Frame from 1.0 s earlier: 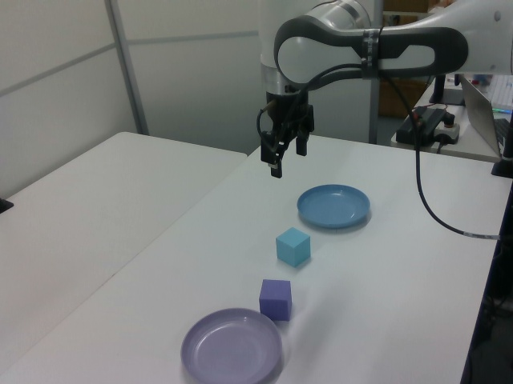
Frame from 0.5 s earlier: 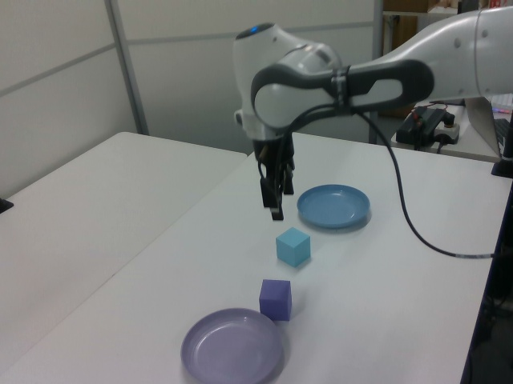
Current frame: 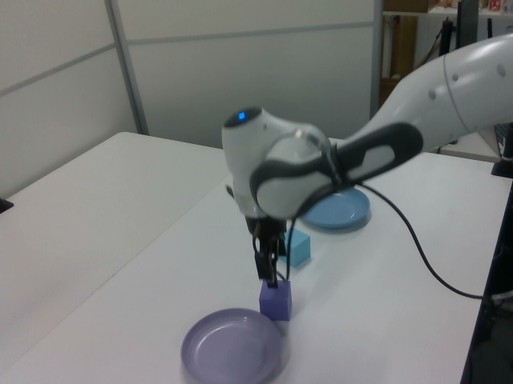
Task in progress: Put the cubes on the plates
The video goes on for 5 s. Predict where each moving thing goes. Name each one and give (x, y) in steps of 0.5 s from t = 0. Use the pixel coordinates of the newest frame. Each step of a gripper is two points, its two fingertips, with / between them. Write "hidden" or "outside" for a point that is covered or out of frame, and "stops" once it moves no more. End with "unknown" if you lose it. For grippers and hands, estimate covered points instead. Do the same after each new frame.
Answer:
purple cube: (276, 300) (276, 300) (273, 293) (257, 294) (238, 316) (232, 331) stops
light blue cube: (293, 247) (293, 247) (293, 247) (293, 247) hidden (293, 247) (293, 247) (293, 248) (292, 245) (320, 209) (341, 200)
gripper: (282, 254)/(274, 283) (286, 276)/(277, 306) (283, 283)/(275, 308) (271, 266)/(263, 285) (240, 312)/(231, 334) (244, 279)/(228, 313) (292, 225)/(270, 249) (304, 233)/(279, 253) (301, 243)/(282, 258) (322, 204)/(312, 217) (349, 191)/(341, 204)

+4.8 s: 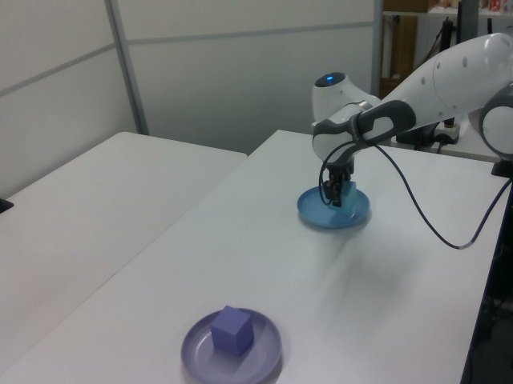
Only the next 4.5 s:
gripper: (347, 192)/(338, 205) (341, 191)/(329, 208) (327, 158)/(313, 174) (296, 172)/(270, 190) (299, 174)/(273, 196) (306, 160)/(282, 181) (302, 169)/(276, 187) (309, 175)/(288, 194) stops

